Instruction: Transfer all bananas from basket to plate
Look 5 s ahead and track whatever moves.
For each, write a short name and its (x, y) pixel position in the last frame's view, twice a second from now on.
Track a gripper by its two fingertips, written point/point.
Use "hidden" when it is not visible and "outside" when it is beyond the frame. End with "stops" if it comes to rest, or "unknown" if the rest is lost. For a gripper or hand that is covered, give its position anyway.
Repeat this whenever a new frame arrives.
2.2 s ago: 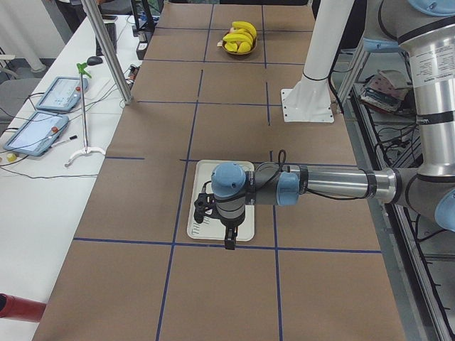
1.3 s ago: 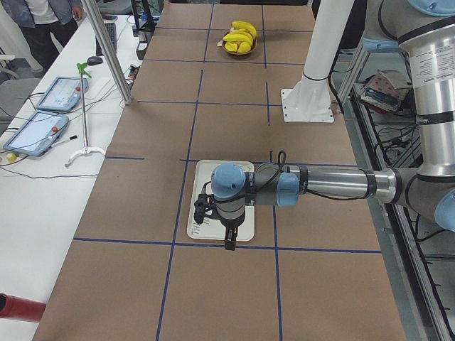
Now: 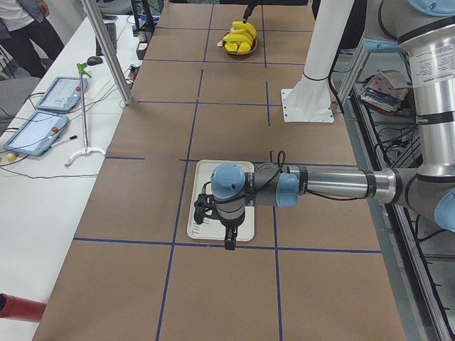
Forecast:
yellow banana: (245, 27) (245, 27) (245, 27) (245, 27) (244, 27) (243, 26) (240, 24) (238, 21) (233, 33) (227, 46) (225, 56)
robot's left gripper: (232, 245)/(236, 220) (231, 244)/(235, 219) (231, 244)/(235, 219) (231, 244)/(235, 219) (231, 244)/(235, 219) (231, 244)/(235, 219) (230, 241)/(234, 216) (214, 228)/(222, 204) (199, 218)/(209, 196) (193, 178)/(201, 157) (200, 132)/(203, 112)
robot's right gripper: (244, 23)/(249, 16) (247, 30)/(252, 22) (248, 33)/(253, 25) (250, 35)/(254, 28) (250, 34)/(252, 30) (250, 33)/(252, 30) (251, 29)/(253, 26) (246, 26)/(247, 24) (240, 39)/(240, 38) (235, 50)/(235, 50) (233, 60)/(233, 59)

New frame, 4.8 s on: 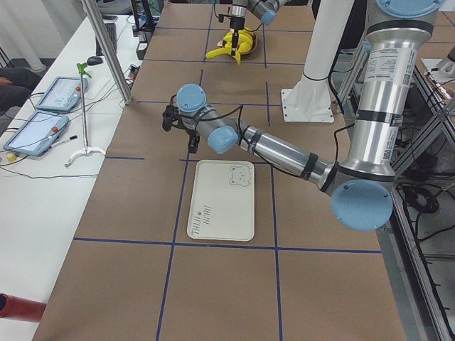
yellow banana: (224, 53) (226, 60) (226, 66) (226, 69) (225, 73) (225, 73) (225, 73) (224, 76) (223, 78) (217, 103) (210, 132)
robot's left gripper: (195, 151)/(199, 130) (207, 110)/(208, 90) (214, 87)/(213, 69) (220, 79)/(218, 62) (219, 79)/(218, 63) (220, 78)/(219, 67) (220, 77)/(219, 69) (220, 76)/(220, 70) (219, 80)/(218, 74) (207, 99)/(205, 93) (198, 131)/(197, 125)
robot's right gripper: (233, 56)/(233, 55) (234, 65)/(233, 64) (234, 74)/(234, 74) (235, 77)/(235, 77) (236, 77)/(236, 78) (236, 77)/(236, 77) (236, 77)/(236, 77) (236, 76)/(236, 77) (236, 73)/(236, 74) (235, 67)/(236, 67) (232, 55)/(234, 51)

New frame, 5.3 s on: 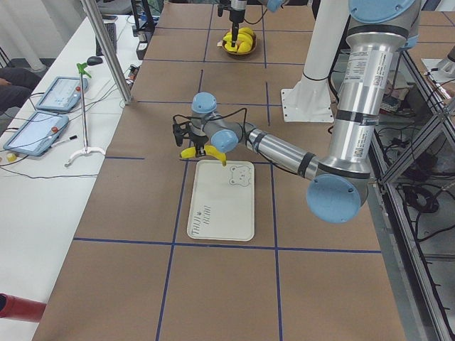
yellow banana: (205, 152) (214, 183) (223, 214) (214, 217) (208, 221) stops
robot's left gripper: (198, 158)/(197, 152) (208, 199)/(206, 193) (215, 220)/(213, 213) (205, 220)/(202, 214) (199, 227)/(196, 220) (198, 229)/(191, 209) (193, 207)/(188, 185) stops
robot's right gripper: (233, 47)/(233, 41) (231, 35)/(229, 27) (229, 26)/(226, 19) (229, 25)/(226, 18) (229, 25)/(226, 18) (230, 25)/(227, 17) (234, 24)/(231, 17) (238, 31)/(237, 24) (243, 39)/(243, 32) (246, 41)/(246, 34) (245, 42)/(246, 36)

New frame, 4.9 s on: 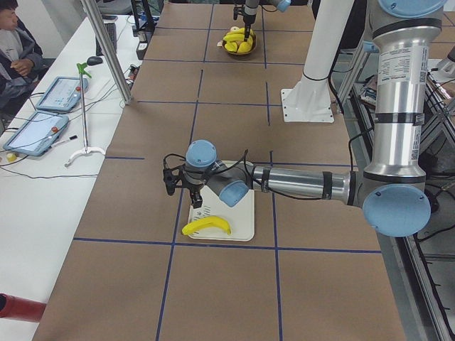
yellow banana: (238, 38) (238, 38) (238, 37) (237, 37) (235, 37) (232, 39) (230, 49) (231, 59) (233, 68) (233, 71) (232, 72)
robot's left gripper: (194, 204)/(189, 183) (194, 204)/(189, 183) (194, 204)/(189, 183) (194, 204)/(189, 183) (194, 200)/(189, 179) (193, 179)/(191, 158) (193, 140)/(192, 119) (209, 103)/(206, 83) (219, 86)/(217, 67) (226, 78)/(225, 61) (228, 79)/(226, 63)
robot's right gripper: (246, 42)/(246, 35) (245, 43)/(245, 38) (244, 43)/(244, 39) (243, 40)/(243, 36) (243, 38)/(243, 36) (238, 42)/(238, 40) (236, 48)/(236, 48) (238, 61)/(238, 61) (239, 70)/(239, 71) (241, 74)/(241, 75) (242, 75)/(242, 76)

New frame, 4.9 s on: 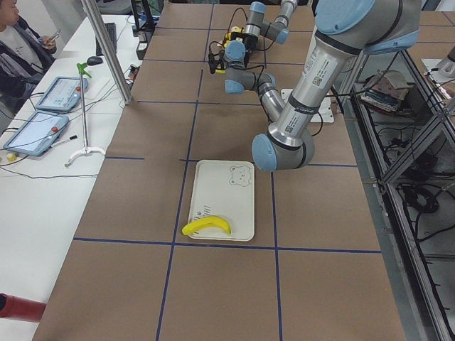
yellow banana: (232, 72) (232, 72) (232, 72) (231, 75) (221, 88) (215, 102) (219, 127) (217, 150) (213, 173) (210, 191) (210, 199)
robot's left gripper: (228, 79)/(226, 63) (228, 78)/(227, 66) (229, 76)/(228, 68) (227, 77)/(227, 71) (216, 90)/(215, 84) (206, 105)/(205, 99) (212, 131)/(210, 126) (210, 159)/(207, 154) (203, 182)/(199, 176) (200, 202)/(195, 196) (198, 214)/(194, 208)
robot's right gripper: (242, 75)/(242, 76) (242, 75)/(242, 76) (242, 75)/(242, 76) (242, 74)/(242, 76) (243, 66)/(244, 67) (237, 58)/(239, 55) (232, 50)/(233, 43) (229, 39)/(228, 31) (228, 35)/(227, 28) stops

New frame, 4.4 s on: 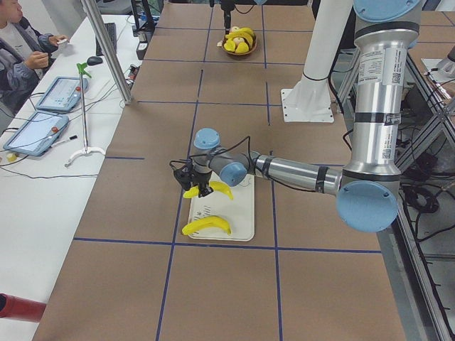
yellow banana: (210, 189) (210, 197) (211, 204) (211, 208) stops
robot's left gripper: (200, 197)/(196, 191) (199, 212)/(194, 207) (199, 216)/(192, 208) (198, 204)/(185, 188) (205, 166)/(195, 148) (217, 151)/(209, 133) (218, 148)/(211, 130) stops
robot's right gripper: (228, 35)/(227, 28) (228, 35)/(227, 27) (228, 34)/(227, 27) (229, 34)/(228, 27) (236, 31)/(234, 24) (242, 27)/(241, 20) (243, 29)/(244, 23) (245, 34)/(247, 27) (247, 39)/(249, 33) (245, 42)/(247, 37) (245, 42)/(246, 40)

